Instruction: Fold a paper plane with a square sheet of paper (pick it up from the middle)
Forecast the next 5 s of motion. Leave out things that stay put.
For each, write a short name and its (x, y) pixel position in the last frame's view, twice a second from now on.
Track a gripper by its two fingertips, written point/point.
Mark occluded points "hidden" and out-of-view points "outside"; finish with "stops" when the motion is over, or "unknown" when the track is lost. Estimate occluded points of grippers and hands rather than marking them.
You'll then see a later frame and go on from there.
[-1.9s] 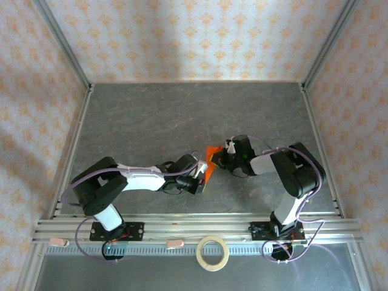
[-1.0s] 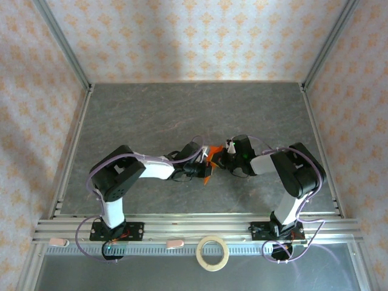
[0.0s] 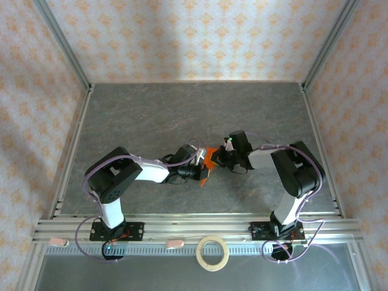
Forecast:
robot's left gripper: (208, 174)/(208, 174) (208, 174)/(208, 174) (207, 173)/(207, 173) (207, 173)/(207, 173) (207, 173)/(207, 173) (207, 174)/(207, 174) (209, 171)/(209, 171) (213, 168)/(214, 168) (198, 181)/(199, 181) (214, 162)/(215, 162) (211, 171)/(212, 171)
robot's right gripper: (211, 160)/(211, 160) (214, 155)/(214, 155) (221, 147)/(221, 147) (223, 144)/(223, 144) (222, 138)/(222, 138) (216, 151)/(216, 151) stops

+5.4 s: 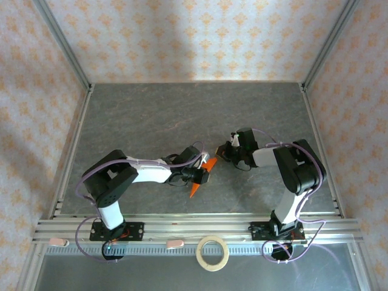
orange paper plane: (202, 172) (202, 172) (202, 172) (202, 170) (202, 170) (202, 170) (203, 168) (203, 168) (203, 168) (202, 165) (195, 154)
robot's left gripper: (206, 177)/(208, 178) (206, 177)/(208, 177) (206, 176)/(208, 176) (205, 177)/(206, 178) (198, 183)/(200, 184) (198, 183)/(198, 183) (188, 163)/(191, 162) (193, 166)/(196, 166) (197, 170)/(199, 169) (200, 168)/(201, 168) (192, 156)/(192, 156)
robot's right gripper: (217, 153)/(217, 153) (218, 149)/(218, 149) (211, 163)/(211, 163) (212, 163)/(212, 163) (212, 163)/(212, 163) (212, 162)/(212, 163) (211, 156)/(213, 157) (215, 166)/(218, 168) (213, 166)/(216, 167) (213, 167)/(215, 169) (209, 156)/(213, 161)

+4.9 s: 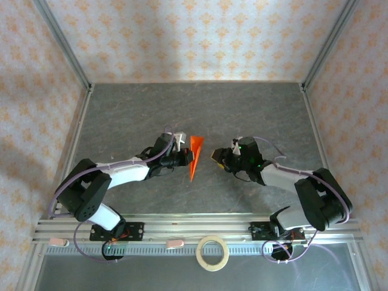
robot's left gripper: (193, 156)/(193, 156) (192, 157)/(193, 157) (191, 158)/(194, 159) (188, 156)/(195, 156) (189, 165)/(196, 166) (190, 167)/(195, 167) (192, 168)/(195, 169) (192, 159)/(193, 159) (189, 158)/(191, 158) (187, 159)/(192, 159) (186, 160)/(193, 160)
robot's right gripper: (211, 157)/(216, 161) (195, 154)/(201, 158) (200, 161)/(201, 162) (200, 162)/(200, 162) (200, 162)/(200, 163) (200, 163)/(200, 163) (200, 163)/(200, 163) (211, 152)/(215, 156) (217, 158)/(221, 162) stops

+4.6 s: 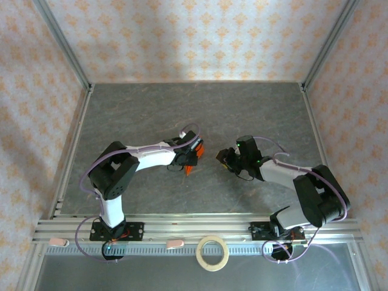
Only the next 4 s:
robot's left gripper: (187, 159)/(192, 159) (186, 160)/(194, 160) (187, 162)/(196, 161) (186, 157)/(196, 155) (138, 143)/(159, 136) (103, 142)/(124, 134) (110, 137)/(132, 132) stops
robot's right gripper: (217, 158)/(221, 162) (219, 157)/(223, 161) (222, 157)/(228, 161) (241, 139)/(252, 144) (271, 147)/(291, 157) (262, 133)/(283, 139) (266, 132)/(286, 139) stops

